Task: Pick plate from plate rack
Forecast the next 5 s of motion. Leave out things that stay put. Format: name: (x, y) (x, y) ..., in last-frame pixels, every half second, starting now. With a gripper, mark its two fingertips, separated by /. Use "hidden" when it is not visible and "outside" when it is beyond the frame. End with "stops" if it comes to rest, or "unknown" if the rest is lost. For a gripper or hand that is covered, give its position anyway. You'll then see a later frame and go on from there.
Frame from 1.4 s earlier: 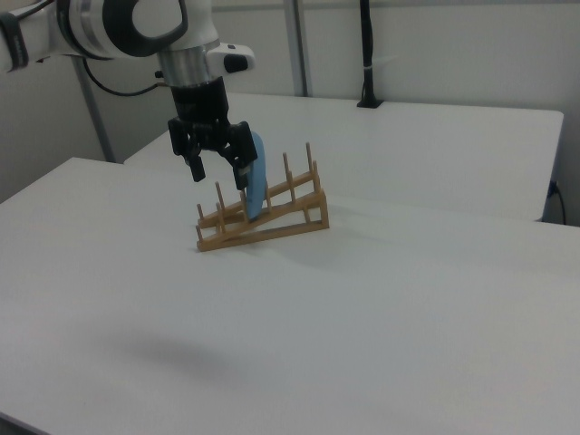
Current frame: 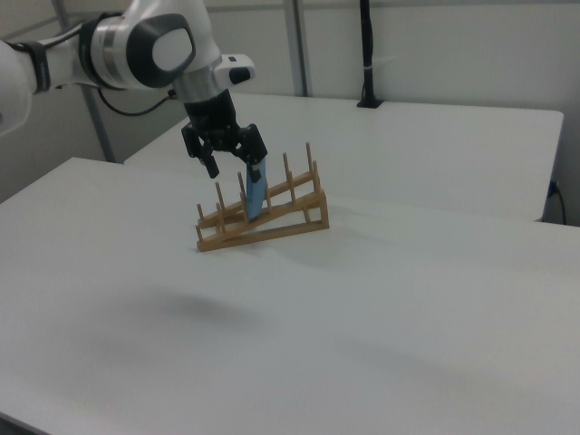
blue plate: (256, 176) (256, 176) (256, 176) (256, 175) (256, 169) (256, 156) (256, 143) (238, 161) (200, 215) (162, 270) (149, 297)
gripper: (256, 180)/(217, 176) (258, 167)/(227, 166) (266, 168)/(248, 167) (264, 169)/(254, 169) (261, 171)/(259, 171) (268, 158)/(266, 158) (269, 133)/(268, 133) (267, 148)/(265, 148) (234, 191)/(233, 190) (211, 253)/(208, 253) (198, 300)/(196, 300)

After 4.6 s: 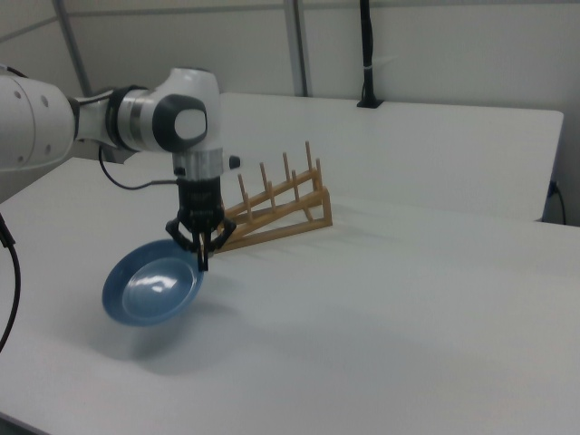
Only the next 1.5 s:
blue plate: (152, 283) (148, 301) (144, 320) (143, 322)
gripper: (206, 268)/(204, 268) (196, 305)/(194, 305) (208, 310)/(187, 310) (230, 263)/(186, 263)

